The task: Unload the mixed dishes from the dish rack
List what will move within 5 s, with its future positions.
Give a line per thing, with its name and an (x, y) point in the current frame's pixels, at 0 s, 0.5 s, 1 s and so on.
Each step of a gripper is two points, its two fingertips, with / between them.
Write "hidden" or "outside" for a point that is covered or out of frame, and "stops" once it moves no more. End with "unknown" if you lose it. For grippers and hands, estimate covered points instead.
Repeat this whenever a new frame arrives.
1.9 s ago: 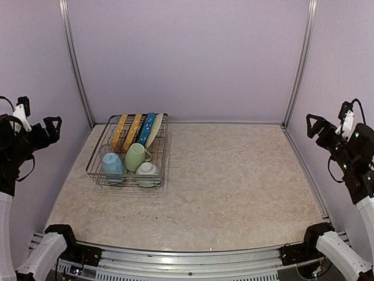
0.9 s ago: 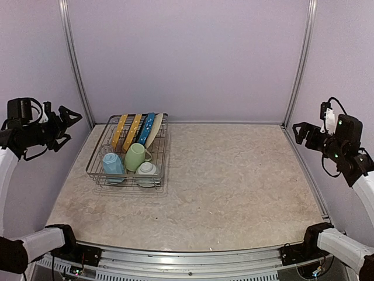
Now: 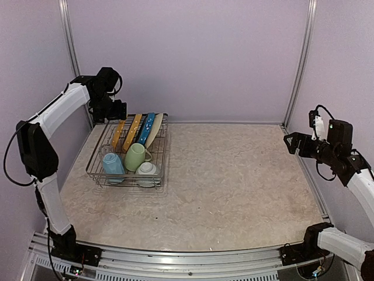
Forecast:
yellow polka-dot plate: (119, 131) (119, 131) (118, 131) (116, 131) (116, 129) (117, 127) (114, 125) (112, 119) (118, 113) (145, 125) (167, 140)
robot's left gripper: (105, 122)/(125, 119) (112, 124)/(128, 126) (114, 124)/(123, 126) (114, 123)/(119, 125) (113, 118)/(116, 120) (118, 113)/(121, 116) (116, 110)/(119, 112) (106, 103)/(110, 104) (102, 95)/(106, 95) (127, 114)/(131, 113) (151, 132)/(154, 130)
robot's right gripper: (285, 138)/(304, 141) (284, 141)/(303, 144) (283, 143)/(302, 146) (283, 144)/(302, 146) (283, 145)/(302, 147) (283, 145)/(302, 147) (283, 145)/(302, 147) (282, 145)/(301, 148) (263, 148)/(281, 151) (216, 140)/(230, 144) (193, 135)/(201, 142)

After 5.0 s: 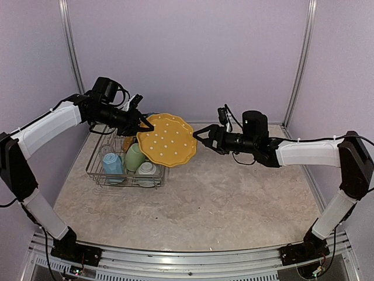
yellow polka-dot plate: (167, 140) (170, 144) (184, 153) (220, 158) (246, 162) stops
robot's left gripper: (150, 131)/(153, 129) (157, 139)/(160, 137) (155, 138)/(164, 130) (140, 125)/(153, 116) (132, 127)/(148, 119) (130, 125)/(147, 120) (125, 124)/(144, 120) (122, 128)/(142, 125) (120, 118)/(139, 118) (128, 120)/(142, 123) (128, 124)/(134, 127)
robot's right gripper: (194, 135)/(203, 142) (186, 145)/(188, 147) (192, 149)/(194, 151) (240, 148)/(241, 150) (262, 159)/(264, 162) (259, 158)/(261, 161) (261, 160)/(273, 166) (263, 166)/(279, 170) (267, 160)/(285, 162) (267, 156)/(285, 159) (264, 157)/(282, 160)

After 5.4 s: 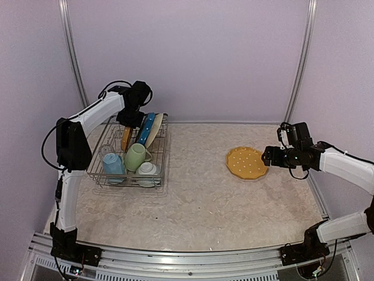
yellow polka-dot plate: (128, 133) (126, 133) (125, 128) (121, 121) (127, 118) (143, 120) (158, 129) (167, 135) (169, 140) (197, 147) (235, 150)
robot's left gripper: (126, 125)/(131, 126) (122, 124)/(127, 126) (120, 118)/(124, 119) (116, 106)/(120, 108) (109, 97)/(113, 98) (120, 109)/(123, 107) (143, 123)/(146, 121) (151, 129)/(153, 127) (154, 131)/(156, 129) (148, 131)/(157, 123) (142, 126)/(152, 118)
robot's right gripper: (262, 157)/(280, 160) (261, 158)/(279, 160) (260, 158)/(278, 161) (259, 159)/(277, 161) (253, 157)/(270, 159) (229, 143)/(243, 148) (196, 129)/(206, 137) (180, 133)/(185, 140) (181, 132)/(182, 135) (199, 148)/(201, 150) (248, 143)/(250, 146)

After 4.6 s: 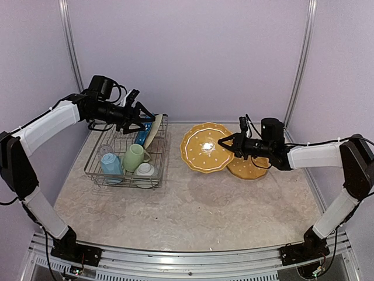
yellow polka-dot plate: (207, 148) (247, 151) (248, 157) (249, 157) (250, 157) (250, 160) stops
robot's left gripper: (145, 128)/(154, 119) (141, 126)/(151, 118) (141, 127)/(151, 119) (140, 127)/(151, 119) (138, 127)/(150, 120) (136, 128)/(149, 121) (134, 129)/(149, 125) (135, 119)/(153, 119) (139, 124)/(153, 127) (135, 121)/(144, 125) (133, 124)/(140, 126)
robot's right gripper: (220, 141)/(222, 144) (258, 147)/(260, 149) (259, 152)/(261, 155) (260, 152)/(262, 154) (258, 148)/(264, 154) (258, 156)/(271, 160) (262, 151)/(279, 154) (268, 153)/(286, 155) (268, 156)/(286, 158) (266, 155)/(284, 157) (266, 154)/(283, 157)

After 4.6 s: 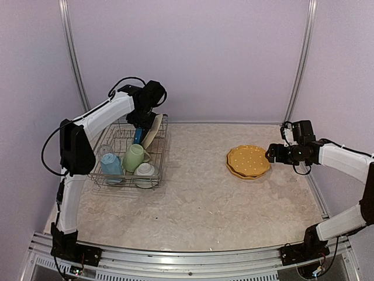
blue polka-dot plate: (140, 131) (139, 131) (137, 131) (137, 131) (136, 130) (136, 121) (132, 110) (137, 111) (151, 123) (164, 135) (173, 140)
robot's left gripper: (134, 122)/(143, 126) (134, 125)/(140, 127) (135, 125)/(139, 127) (133, 125)/(138, 126) (133, 120)/(137, 122) (137, 112)/(140, 114) (130, 100)/(133, 103) (113, 100)/(118, 100) (132, 123)/(134, 121) (146, 134)/(149, 132) (156, 137)/(158, 134)
robot's right gripper: (266, 155)/(283, 157) (265, 154)/(282, 157) (263, 154)/(280, 157) (262, 152)/(279, 156) (262, 152)/(279, 155) (261, 152)/(278, 156) (259, 152)/(276, 155) (242, 150)/(259, 152) (211, 133)/(223, 139) (186, 140)/(192, 147) (190, 141)/(191, 143)

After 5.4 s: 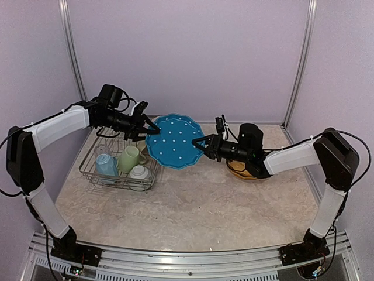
blue polka-dot plate: (175, 141) (210, 150) (256, 148) (254, 154) (251, 156) stops
robot's left gripper: (155, 136)/(159, 131) (145, 125)/(151, 117) (143, 125)/(150, 118) (142, 126)/(150, 119) (142, 126)/(150, 119) (145, 130)/(154, 124) (144, 132)/(154, 125) (141, 132)/(153, 126) (134, 133)/(149, 129) (139, 122)/(160, 125) (142, 121)/(160, 129)
robot's right gripper: (194, 141)/(195, 143) (228, 150)/(230, 152) (272, 149)/(274, 152) (268, 158)/(270, 161) (265, 156)/(267, 159) (261, 157)/(266, 162) (260, 154)/(272, 161) (264, 154)/(278, 161) (267, 156)/(283, 163) (269, 158)/(286, 164) (270, 159)/(286, 165)

